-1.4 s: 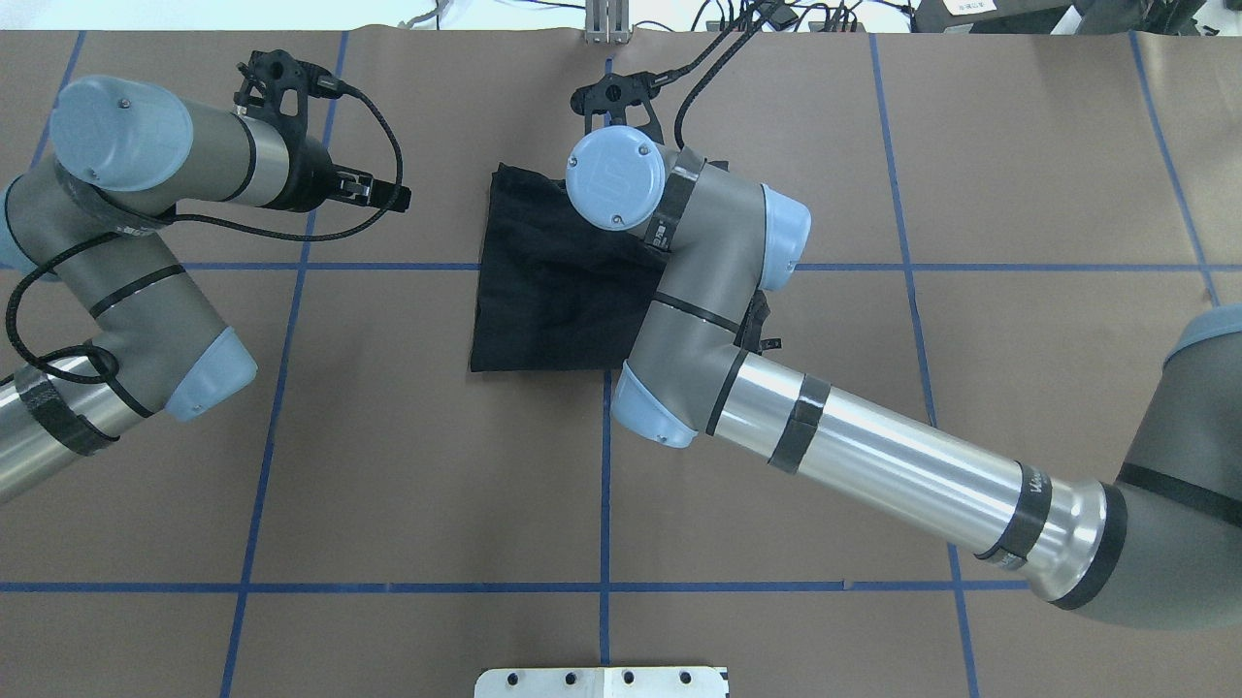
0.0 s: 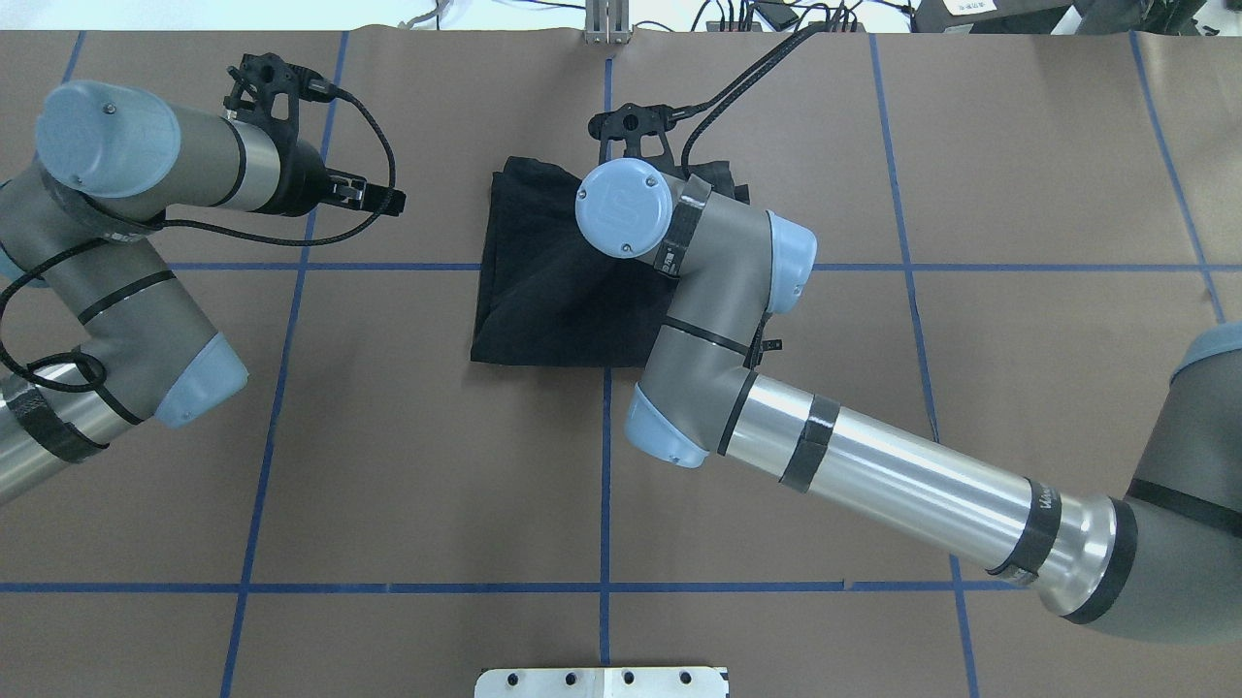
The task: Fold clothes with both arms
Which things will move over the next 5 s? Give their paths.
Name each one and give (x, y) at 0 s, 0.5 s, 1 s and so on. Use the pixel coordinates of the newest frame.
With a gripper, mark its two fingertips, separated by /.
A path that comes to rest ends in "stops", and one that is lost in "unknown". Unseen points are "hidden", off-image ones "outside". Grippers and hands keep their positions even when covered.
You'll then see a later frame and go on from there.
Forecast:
black folded garment: (615, 264) (630, 257) (640, 252) stops
robot's left gripper: (336, 184)/(401, 203) (337, 184)/(401, 203) (332, 185)/(397, 205) (273, 190)/(341, 216) (115, 156)/(192, 199) outside outside outside outside outside outside
robot's right gripper: (656, 210)/(657, 210) (681, 173)/(682, 173) (639, 163)/(679, 163) (665, 181)/(740, 181) (823, 215)/(909, 204) (1040, 241)/(1124, 223) outside outside outside outside outside

